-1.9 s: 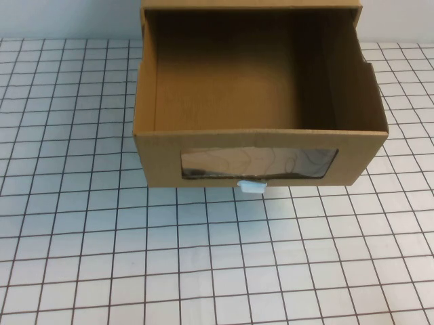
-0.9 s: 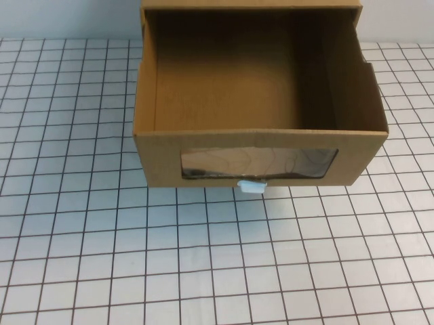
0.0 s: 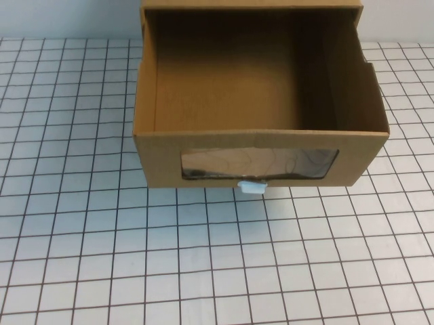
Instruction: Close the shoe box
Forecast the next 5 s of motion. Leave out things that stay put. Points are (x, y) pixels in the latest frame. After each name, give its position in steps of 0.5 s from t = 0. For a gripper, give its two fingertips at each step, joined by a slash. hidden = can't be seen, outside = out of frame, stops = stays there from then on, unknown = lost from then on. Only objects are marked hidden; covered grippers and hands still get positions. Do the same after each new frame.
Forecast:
brown cardboard shoe box drawer: (256, 97) (256, 97) (256, 97) (256, 97) (256, 97) (256, 97) (257, 98) (258, 87) (251, 68) (250, 66) (248, 57)
right gripper: outside outside outside outside outside (331, 115)/(332, 128) (251, 178)/(252, 187) (230, 163)/(232, 170) (214, 116)/(216, 123) (190, 62)/(192, 70) (194, 40)/(196, 48)

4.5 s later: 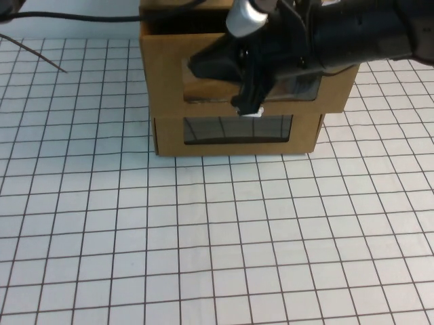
brown cardboard shoe box drawer: (250, 66) (248, 57) (247, 51) stops
left gripper: outside outside (180, 2)/(186, 1) outside outside outside (12, 267)/(14, 278) (11, 266)/(13, 276) (9, 264)/(11, 274) (7, 262)/(9, 272) outside
right gripper: (190, 62)/(192, 70) (194, 40)/(196, 48) (199, 32)/(202, 40) outside outside outside outside outside outside outside outside

